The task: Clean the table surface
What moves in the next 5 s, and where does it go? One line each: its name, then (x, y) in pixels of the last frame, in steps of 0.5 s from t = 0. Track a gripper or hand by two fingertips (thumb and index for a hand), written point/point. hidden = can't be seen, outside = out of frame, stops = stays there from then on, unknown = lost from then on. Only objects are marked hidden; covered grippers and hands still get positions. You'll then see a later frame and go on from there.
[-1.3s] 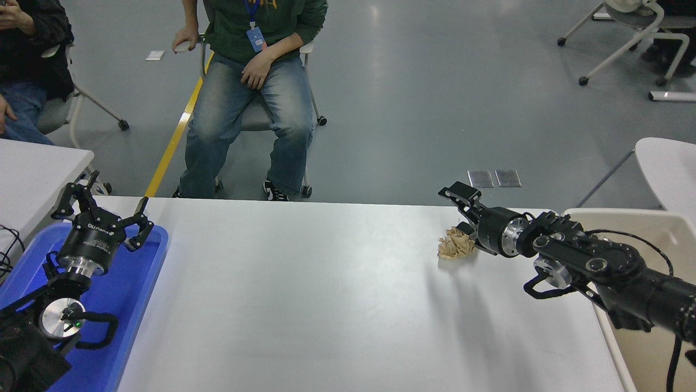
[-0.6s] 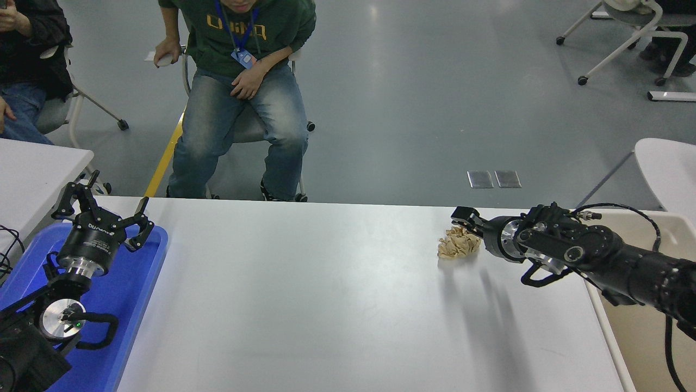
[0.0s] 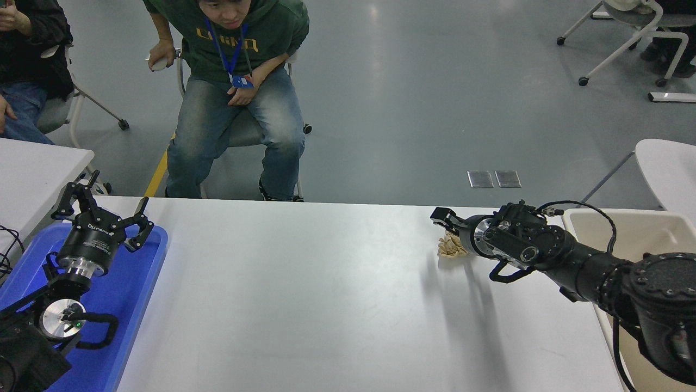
crumpled brown paper ball: (458, 244) (459, 244) (460, 244) (461, 243) (461, 242) (460, 242) (459, 243) (449, 237) (442, 222) (503, 194) (584, 166)
human hand on the left: (170, 63)/(151, 68) (172, 63)/(152, 68) (197, 59)/(179, 58) (237, 48)/(222, 44) (277, 41)/(264, 36) (270, 47)/(255, 41) (235, 71)/(218, 67) (221, 85)/(202, 84) (227, 80)/(208, 77) (245, 65)/(229, 60) (266, 58)/(251, 51)
human hand on the right: (231, 93)/(228, 105) (233, 96)/(230, 108) (239, 95)/(236, 107) (259, 93)/(258, 103) (281, 89)/(280, 100) (280, 93)/(277, 102) (273, 107)/(270, 120) (269, 117)/(268, 130) (269, 112)/(267, 126) (274, 103)/(271, 115) (284, 101)/(282, 112)
robot's right gripper: (435, 220)/(467, 242) (444, 222)/(478, 240) (461, 226)/(497, 241) (457, 229)/(492, 246) (451, 234)/(476, 248) (462, 238)/(464, 239) (461, 240)/(461, 240) (441, 235)/(441, 235) (439, 220)/(439, 220) (510, 189)/(510, 189) (594, 159)/(594, 159)

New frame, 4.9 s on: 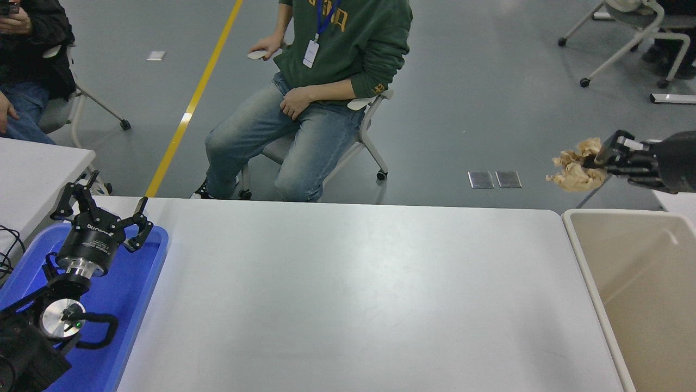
crumpled brown paper ball: (580, 167) (611, 163) (658, 179) (689, 218) (691, 252) (667, 277) (651, 287) (659, 283) hidden hidden hidden
human hand on the left: (265, 58)/(250, 51) (270, 57)/(254, 50) (270, 57)/(254, 50) (270, 57)/(254, 50) (270, 57)/(254, 50) (270, 57)/(254, 50) (270, 57)/(254, 50) (270, 57)/(254, 50) (270, 57)/(254, 51) (271, 58)/(254, 53) (275, 68)/(259, 63)
human hand on the right: (284, 101)/(282, 112) (287, 100)/(285, 111) (287, 100)/(285, 111) (287, 100)/(285, 111) (287, 100)/(285, 111) (287, 100)/(285, 111) (287, 100)/(285, 111) (288, 100)/(285, 111) (290, 102)/(288, 113) (293, 104)/(290, 115) (311, 110)/(309, 122)
robot's right gripper: (584, 162)/(584, 162) (617, 157)/(617, 157) (684, 174)/(684, 174) outside outside (677, 271)/(677, 271) (651, 282)/(654, 284) (652, 259)/(689, 296) (657, 255)/(691, 293) (640, 235)/(668, 272) (591, 192)/(595, 232)

